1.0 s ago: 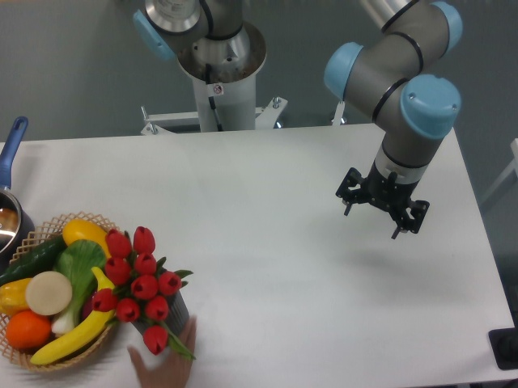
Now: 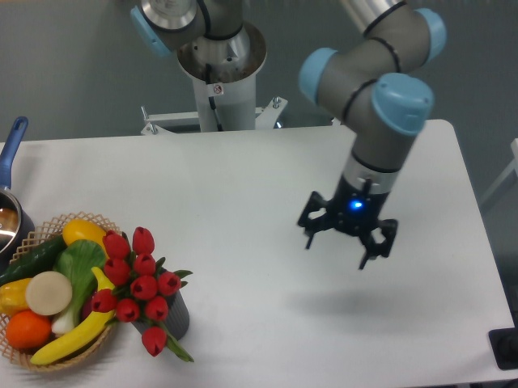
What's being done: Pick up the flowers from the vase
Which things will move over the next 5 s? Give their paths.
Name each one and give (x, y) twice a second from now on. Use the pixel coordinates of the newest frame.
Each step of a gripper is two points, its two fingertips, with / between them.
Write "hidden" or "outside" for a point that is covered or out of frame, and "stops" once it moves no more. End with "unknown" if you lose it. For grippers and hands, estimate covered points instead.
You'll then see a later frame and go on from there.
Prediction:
red tulip bouquet: (141, 289) (141, 289) (141, 289) (140, 289) (139, 289) (138, 289) (144, 279) (153, 269) (180, 256) (208, 246) (291, 242)
gripper: (358, 263)/(310, 246) (285, 287)/(238, 259) (232, 272)/(189, 236) (194, 300)/(158, 259) (164, 301)/(134, 257) (146, 297)/(136, 281) (146, 287)/(146, 287) (149, 268)/(149, 268) (163, 264)/(163, 264) (182, 253)/(182, 253) (260, 259)/(260, 259)

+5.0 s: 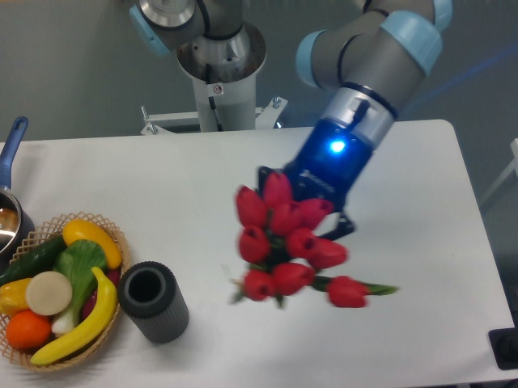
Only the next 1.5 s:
red tulip bouquet: (291, 242) (367, 263) (403, 262) (400, 262)
gripper: (260, 259)/(260, 259) (356, 272)/(356, 272) (391, 255)/(391, 255) (398, 243)/(396, 242)

